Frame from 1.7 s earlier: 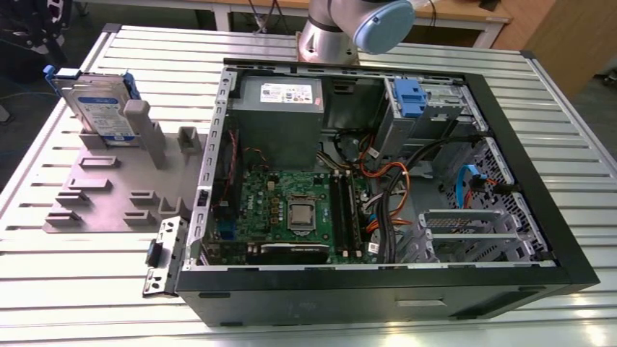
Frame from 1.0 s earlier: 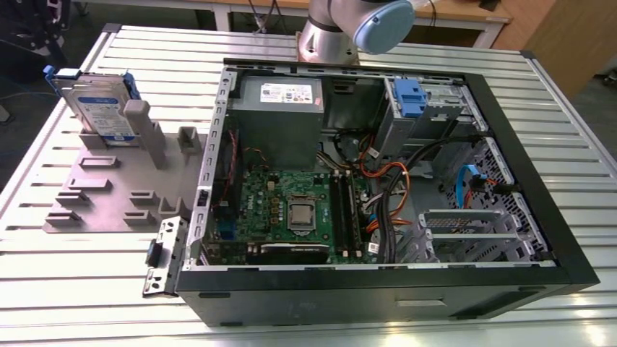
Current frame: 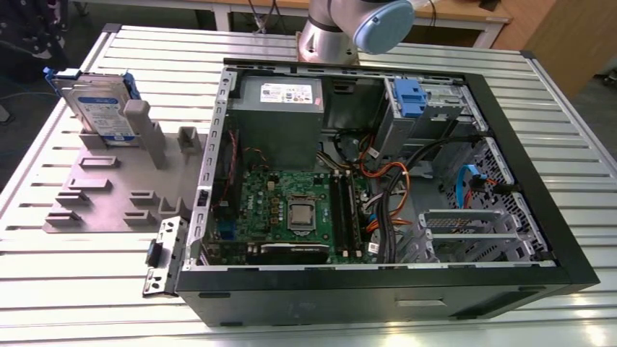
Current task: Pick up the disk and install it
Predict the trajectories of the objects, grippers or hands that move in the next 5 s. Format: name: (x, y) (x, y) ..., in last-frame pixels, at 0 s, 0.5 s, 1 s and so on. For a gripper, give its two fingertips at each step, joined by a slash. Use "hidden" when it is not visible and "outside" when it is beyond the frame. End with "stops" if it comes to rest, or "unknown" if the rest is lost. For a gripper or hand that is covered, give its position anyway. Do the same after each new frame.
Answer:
black robot gripper: (52, 71)/(68, 47) (53, 78)/(71, 53) (55, 84)/(73, 59) (57, 88)/(76, 63) (58, 90)/(78, 65) (60, 92)/(80, 67) (63, 94)/(81, 70) (64, 95)/(83, 71) (66, 96)/(84, 73) (68, 98)/(85, 75) (71, 99)/(87, 77)

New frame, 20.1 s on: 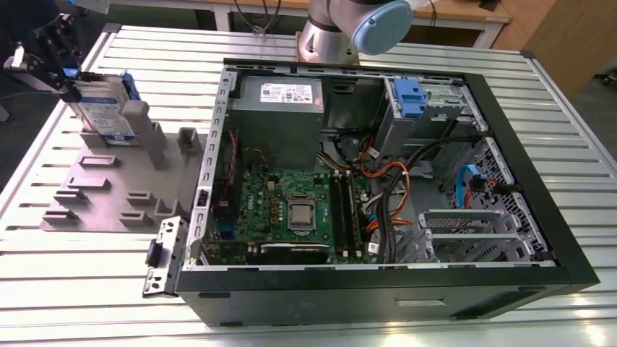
black robot gripper: (78, 100)/(90, 82) (77, 99)/(88, 81) (76, 98)/(87, 80) (75, 97)/(86, 78) (74, 95)/(86, 77) (74, 94)/(85, 76) (73, 93)/(85, 75) stops

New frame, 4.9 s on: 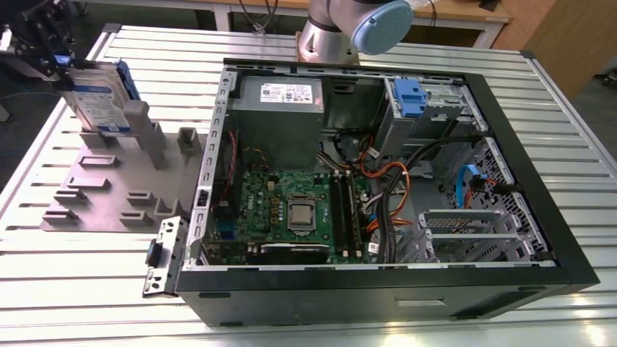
hard disk in blue caddy: (97, 98) (97, 97) (96, 96) (95, 95) (94, 93) (94, 92) (93, 91) (93, 89) stops
black robot gripper: (70, 90)/(82, 71) (70, 88)/(81, 70) (69, 87)/(81, 68) (68, 85)/(79, 67) (67, 84)/(78, 66) (65, 82)/(77, 64) (64, 80)/(77, 62) (63, 78)/(75, 60) (63, 78)/(75, 60) (63, 78)/(75, 60) (60, 74)/(72, 55)

